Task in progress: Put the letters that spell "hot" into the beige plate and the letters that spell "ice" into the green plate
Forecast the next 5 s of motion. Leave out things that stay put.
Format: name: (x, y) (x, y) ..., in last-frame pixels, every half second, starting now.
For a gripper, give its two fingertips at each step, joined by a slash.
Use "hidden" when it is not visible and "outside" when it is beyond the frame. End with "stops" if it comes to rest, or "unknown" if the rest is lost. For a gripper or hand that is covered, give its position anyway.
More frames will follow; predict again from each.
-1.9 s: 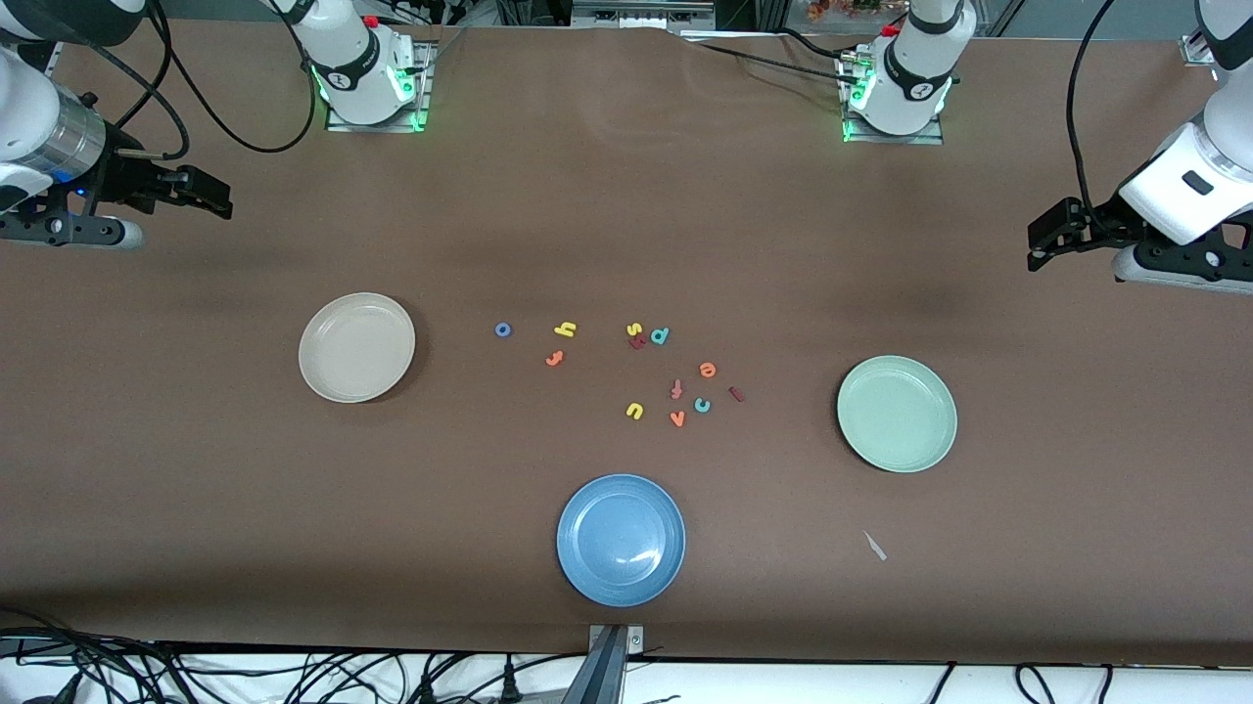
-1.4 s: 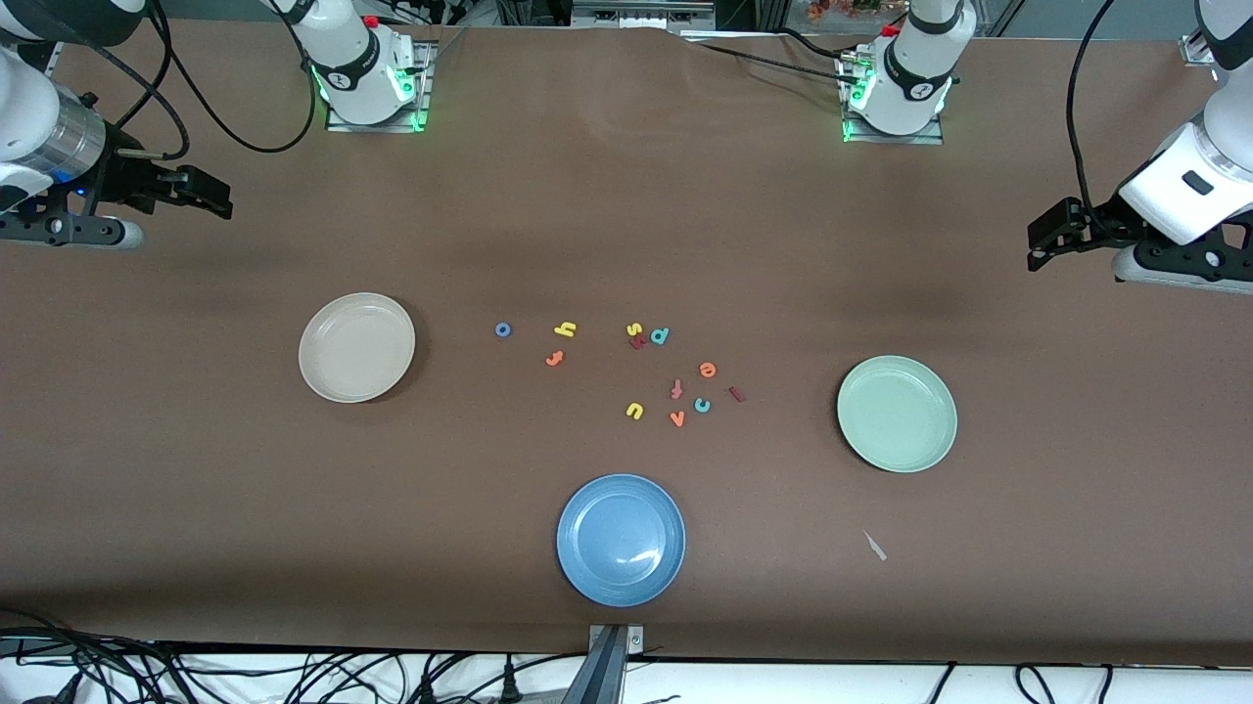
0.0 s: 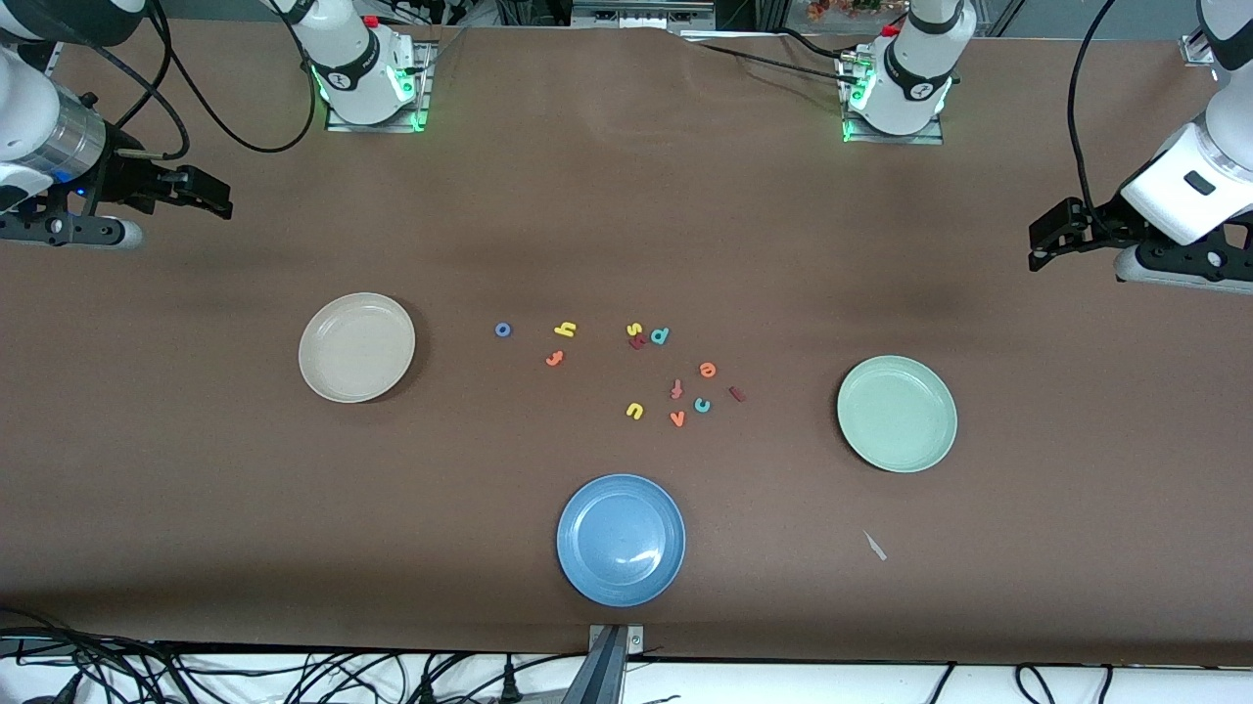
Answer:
robot's left gripper: (1033, 265)/(1113, 274) (1034, 265)/(1114, 274) (1033, 264)/(1113, 274) (1033, 264)/(1113, 274) (1033, 264)/(1113, 274) (979, 260)/(1056, 276) (850, 290)/(913, 311) (769, 338)/(828, 336) (699, 369)/(753, 373) (688, 373)/(727, 377) (692, 368)/(719, 368)
robot's right gripper: (157, 208)/(227, 213) (157, 208)/(227, 213) (157, 208)/(227, 213) (157, 208)/(227, 213) (157, 208)/(227, 213) (157, 208)/(228, 213) (171, 213)/(240, 217) (268, 251)/(333, 255) (367, 289)/(425, 298) (437, 314)/(488, 326) (476, 315)/(521, 326)

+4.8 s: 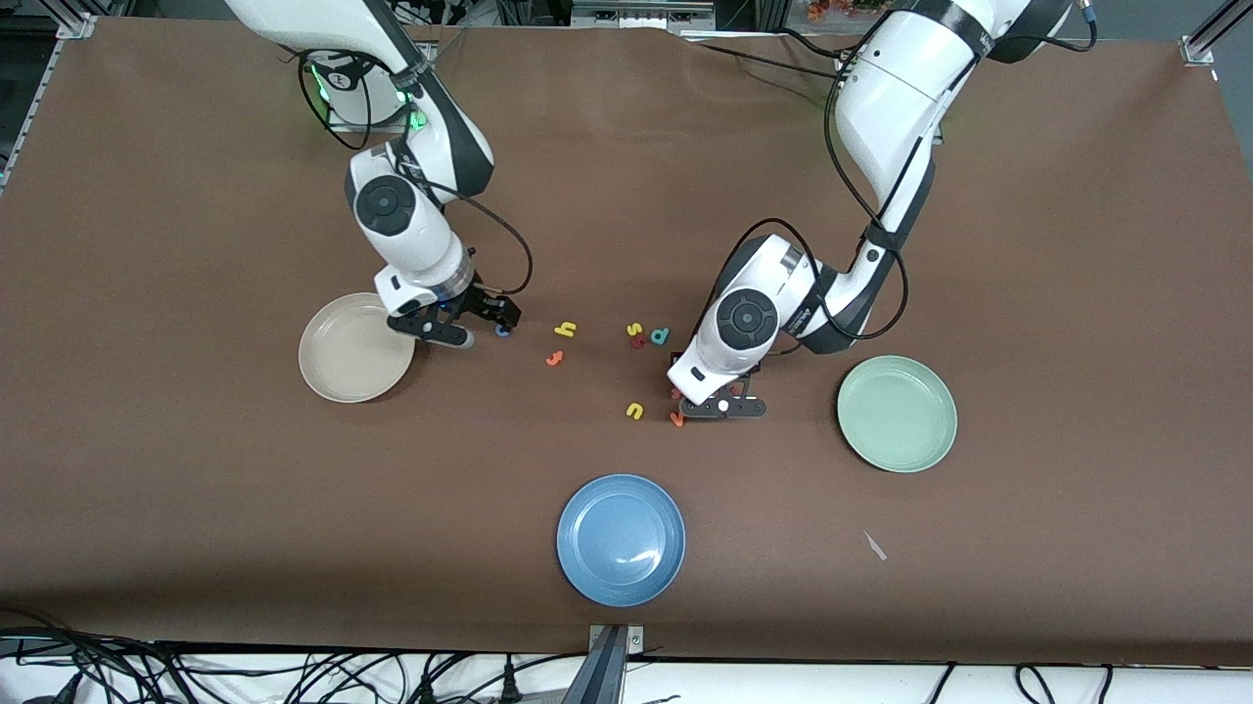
blue letter o: (503, 329) (503, 329) (503, 329) (503, 329) (503, 329) (503, 329) (503, 329) (462, 333) (380, 343) (341, 348) (351, 349)
robot's left gripper: (692, 372)/(721, 372) (692, 366)/(716, 366) (698, 366)/(711, 366) (705, 365)/(719, 365) (788, 371)/(804, 373) (859, 384)/(873, 391) (887, 396)/(901, 407) (826, 380)/(868, 410) (737, 360)/(789, 368) (703, 381)/(750, 362) (725, 397)/(762, 374)
robot's right gripper: (459, 316)/(506, 327) (487, 312)/(532, 322) (486, 314)/(528, 323) (494, 321)/(520, 325) (494, 322)/(516, 326) (489, 327)/(508, 331) (491, 328)/(505, 331) (477, 332)/(492, 334) (377, 340)/(393, 340) (340, 341)/(369, 340) (373, 343)/(424, 356)

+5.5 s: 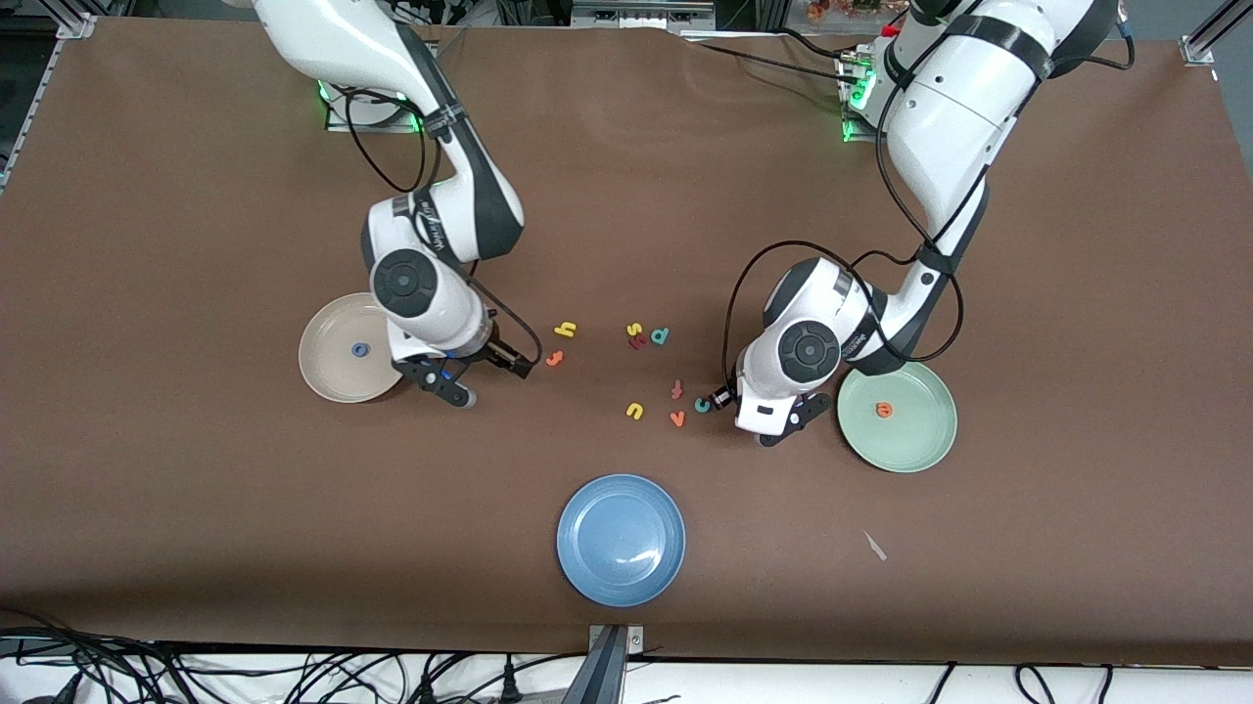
robot's left gripper: (722, 393)/(747, 377) (724, 395)/(744, 381) (734, 393)/(739, 390) (748, 393)/(750, 391) (810, 393)/(813, 391) (874, 405)/(882, 402) (830, 402)/(873, 391) (732, 373)/(786, 379) (711, 383)/(749, 397) (694, 390)/(720, 402) (690, 392)/(716, 404)
robot's right gripper: (472, 342)/(517, 368) (516, 339)/(555, 369) (532, 342)/(570, 373) (538, 346)/(573, 373) (547, 350)/(570, 368) (552, 356)/(567, 367) (554, 359)/(564, 366) (552, 359)/(560, 365) (474, 352)/(485, 355) (391, 340)/(401, 341) (360, 338)/(383, 336)

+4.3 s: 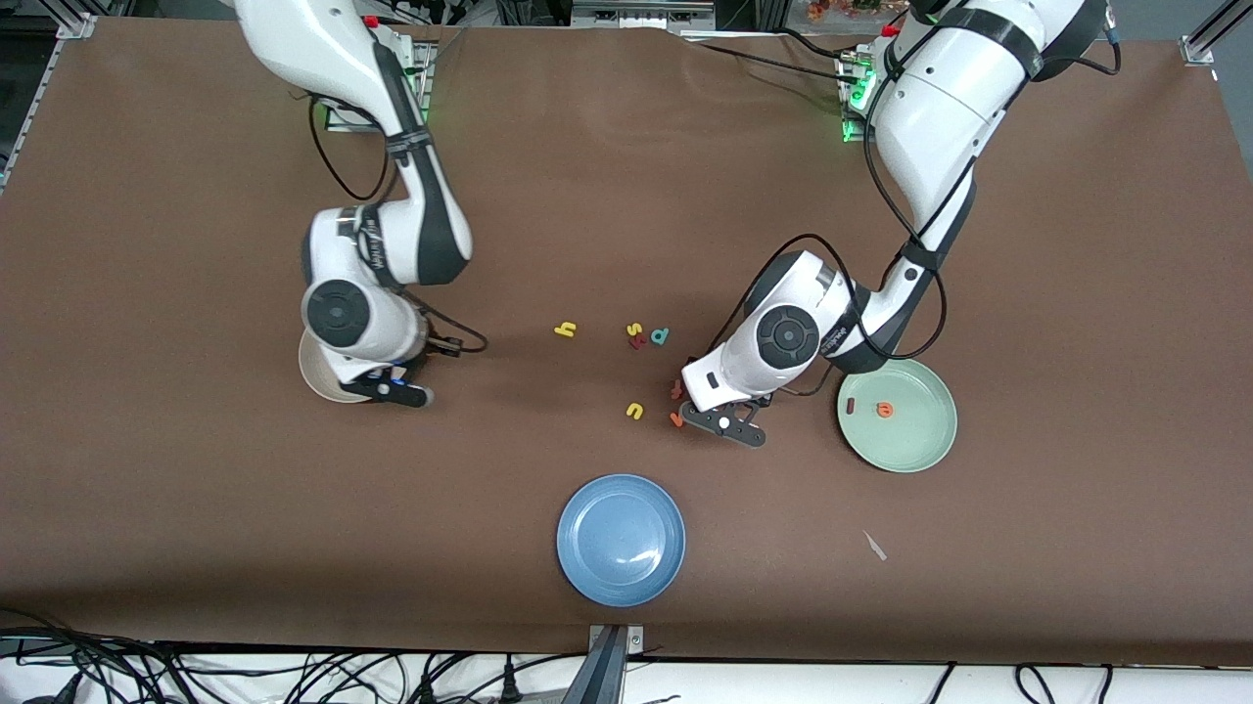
robot's left gripper: (700, 386)/(728, 397) (693, 393)/(719, 404) (689, 396)/(715, 408) (696, 402)/(715, 411) (718, 414)/(731, 419) (793, 410)/(806, 416) (863, 395)/(875, 403) (912, 398)/(927, 406) (885, 388)/(931, 418) (908, 373)/(967, 405) (1019, 348)/(1101, 374)
robot's right gripper: (427, 343)/(438, 346) (367, 341)/(377, 340) (377, 331)/(418, 323) (454, 321)/(502, 300) (492, 332)/(532, 300) (530, 342)/(564, 308) (535, 343)/(568, 311) (540, 341)/(567, 314) (550, 339)/(574, 313) (557, 337)/(572, 321) (564, 334)/(573, 325)

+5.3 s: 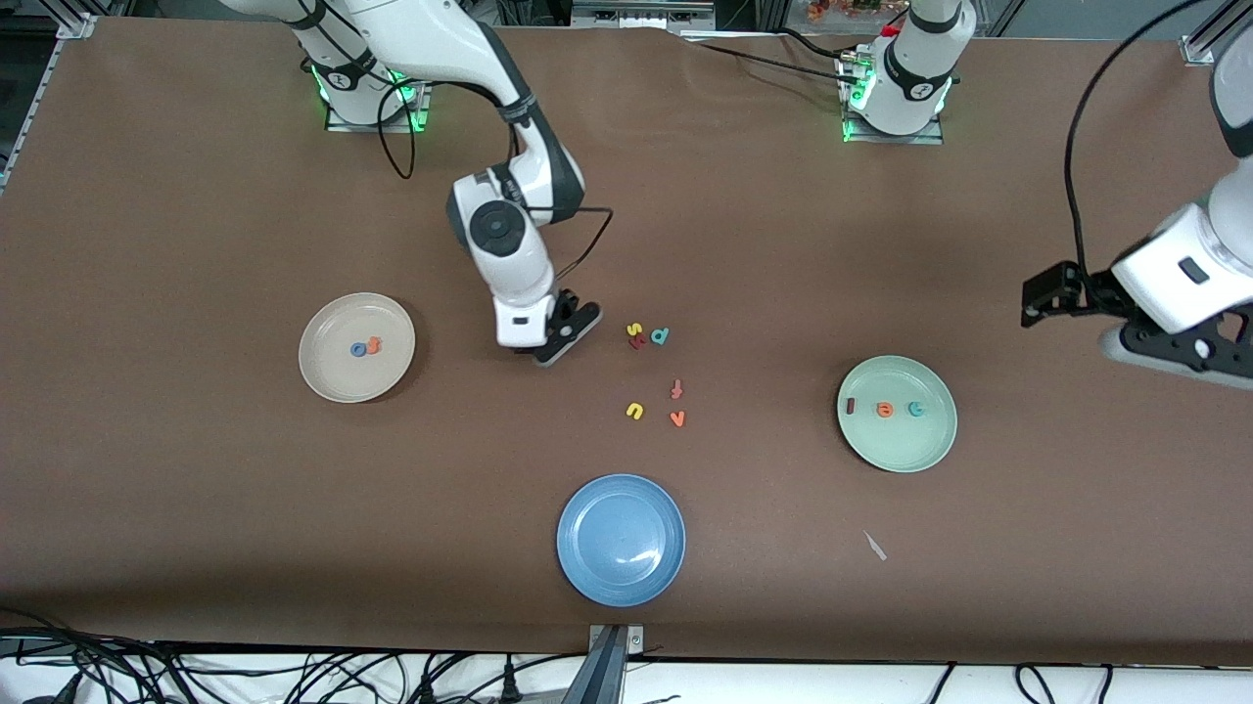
robot's left gripper: (1025, 318)/(1107, 336) (1022, 257)/(1101, 267) (1022, 248)/(1102, 260) (1022, 237)/(1101, 249) stops
robot's right gripper: (543, 349)/(553, 340) (422, 357)/(435, 350) (351, 348)/(376, 341) (323, 344)/(378, 338) (324, 329)/(381, 329) (294, 318)/(350, 327) (154, 277)/(220, 279) (106, 207)/(182, 208) (101, 209)/(177, 211) (105, 221)/(181, 222) (106, 219)/(182, 220)

